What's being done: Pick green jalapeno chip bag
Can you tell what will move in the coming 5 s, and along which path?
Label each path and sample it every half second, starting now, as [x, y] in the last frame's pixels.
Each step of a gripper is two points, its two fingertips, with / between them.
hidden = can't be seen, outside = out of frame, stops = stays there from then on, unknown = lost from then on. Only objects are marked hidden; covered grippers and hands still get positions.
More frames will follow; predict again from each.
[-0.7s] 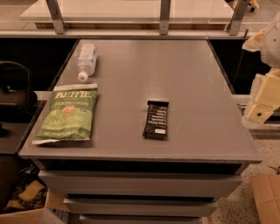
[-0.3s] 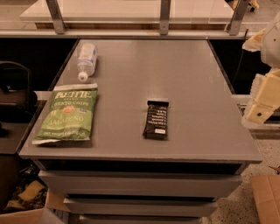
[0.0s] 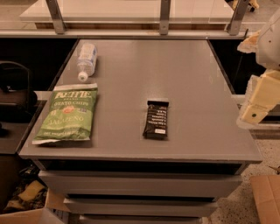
robot gripper: [238, 49]/[242, 125] [209, 45]/[218, 121] [176, 42]/[194, 117] [167, 41]/[189, 116] [143, 40]/[176, 111] [111, 37]/[158, 104] [78, 45]/[134, 103] [56, 53]/[116, 106] [48, 65]/[112, 109] [39, 83]/[107, 114] [39, 95]/[103, 119]

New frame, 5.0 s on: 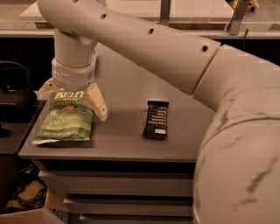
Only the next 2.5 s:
green jalapeno chip bag: [68, 114] [72, 114] [73, 113] [73, 112] [73, 101] [73, 90]
robot gripper: [39, 95]/[103, 119] [50, 108]/[100, 121] [57, 112]/[93, 119] [61, 111]/[87, 115] [60, 98]/[86, 104] [60, 86]/[86, 93]

